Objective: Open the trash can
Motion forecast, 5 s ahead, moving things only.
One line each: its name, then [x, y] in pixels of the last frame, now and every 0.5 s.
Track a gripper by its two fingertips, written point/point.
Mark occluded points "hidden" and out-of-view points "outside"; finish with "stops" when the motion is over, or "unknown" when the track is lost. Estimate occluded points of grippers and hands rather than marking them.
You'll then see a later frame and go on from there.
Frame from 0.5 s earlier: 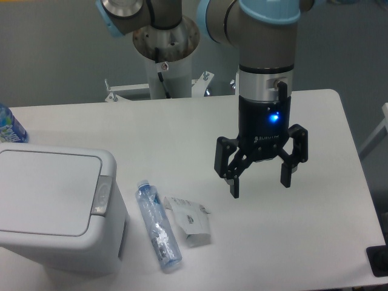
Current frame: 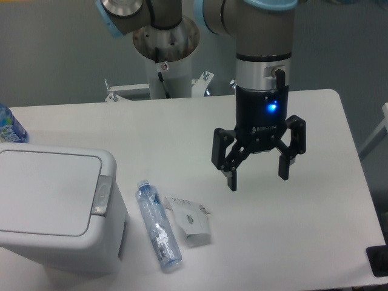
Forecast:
gripper: [283, 177]/[235, 187] [225, 186]/[178, 196] [174, 194]/[128, 202] [158, 193]/[111, 200] [157, 193]/[110, 200] [158, 195]/[111, 202] [157, 195]/[111, 202] [154, 195]/[108, 201] [149, 195]/[103, 201] [153, 195]/[106, 201] [153, 196]/[106, 202]

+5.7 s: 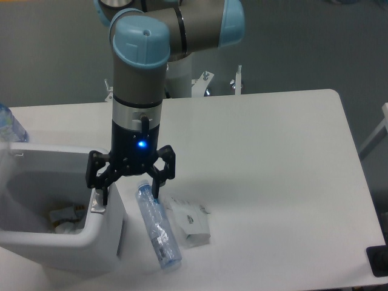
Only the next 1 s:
gripper: [153, 196]/[106, 202] [157, 195]/[109, 201] [246, 177]/[198, 187]

